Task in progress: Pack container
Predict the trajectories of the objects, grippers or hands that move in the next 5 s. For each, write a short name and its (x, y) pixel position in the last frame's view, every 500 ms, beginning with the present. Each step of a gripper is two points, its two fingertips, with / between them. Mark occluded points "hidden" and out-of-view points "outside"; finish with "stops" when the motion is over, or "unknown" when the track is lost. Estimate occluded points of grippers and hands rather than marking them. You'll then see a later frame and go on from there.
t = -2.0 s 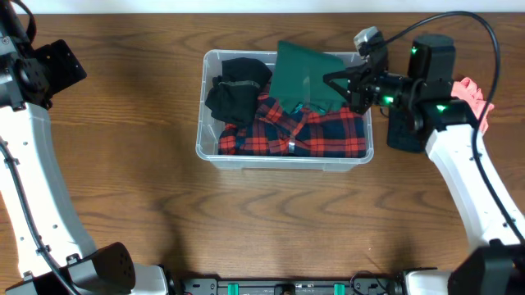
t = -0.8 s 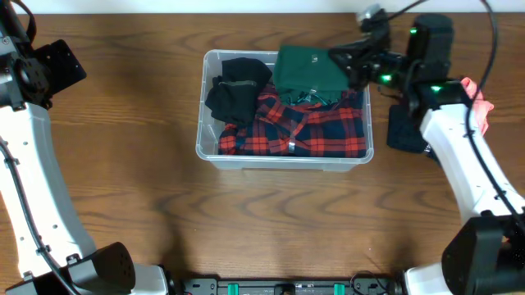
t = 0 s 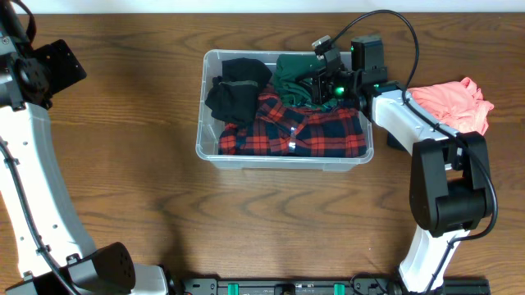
pink garment: (451, 107) (451, 107) (449, 107) (447, 107) (446, 107) (446, 107) (447, 102) (452, 83) (441, 68) (390, 65) (342, 72)
robot's right gripper: (296, 79)/(296, 79) (308, 54)/(327, 43) (433, 60)/(459, 70) (453, 87)/(482, 105) (470, 103)/(499, 125) (468, 104)/(494, 121) (463, 106)/(467, 108) (473, 84)/(473, 84) (467, 48)/(467, 48) (404, 50)/(404, 50) (364, 57)/(364, 57)

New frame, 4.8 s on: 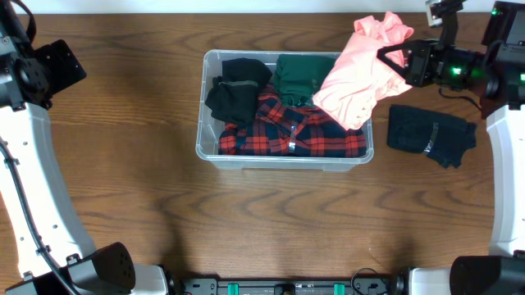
pink garment: (364, 70) (299, 76) (264, 95) (242, 112) (244, 120) (245, 126) (247, 128) stops
robot's right gripper: (379, 54)/(379, 54) (304, 60)/(304, 60) (259, 92)/(259, 92) (256, 104)/(257, 104) (244, 85)/(277, 90) (259, 110)/(259, 110) (257, 96)/(284, 95) (396, 76)/(439, 94) (462, 97)/(492, 128) (456, 118)/(477, 149) (450, 130)/(469, 152)

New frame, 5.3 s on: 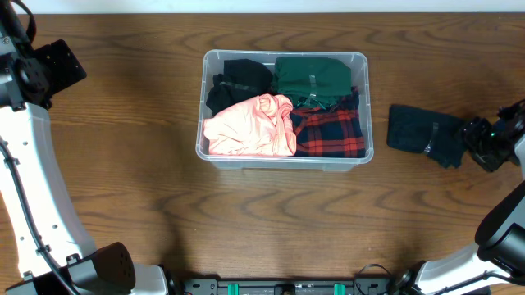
folded navy garment: (431, 135) (431, 135) (432, 121) (433, 106) (434, 92) (371, 84) (330, 99) (326, 116) (328, 123) (329, 126) (330, 127)
robot's right gripper: (454, 135)/(472, 155) (448, 142)/(465, 159) (449, 147)/(449, 147) (458, 120)/(458, 120) (443, 83)/(443, 83) (378, 77)/(378, 77) (325, 89)/(325, 89) (321, 112)/(342, 115) (341, 87)/(366, 85) (345, 113)/(345, 113) (338, 120)/(338, 120)

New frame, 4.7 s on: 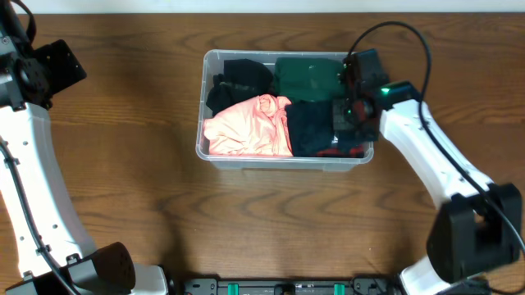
robot's left gripper: (13, 87)/(64, 64) (13, 87)/(64, 64) (13, 87)/(64, 64) (13, 87)/(64, 64) outside/(58, 60) (10, 219)/(86, 193) (25, 193)/(96, 174) (111, 152)/(162, 150) (129, 160)/(174, 159) (138, 165)/(181, 163) (138, 165)/(180, 163)
robot's right gripper: (341, 118)/(341, 118) (338, 115)/(342, 115) (382, 75)/(427, 84) (406, 72)/(451, 86) stops

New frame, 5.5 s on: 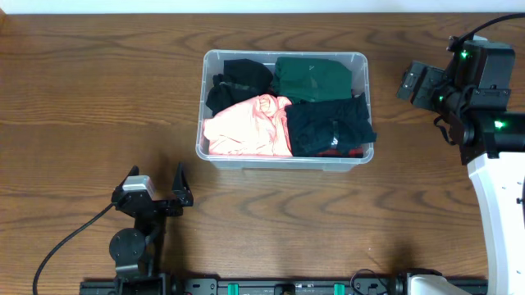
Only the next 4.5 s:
robot's right gripper: (406, 72)/(451, 87) (416, 61)/(465, 70) (388, 139)/(432, 139) (379, 161)/(420, 161) (386, 163)/(428, 166) stops

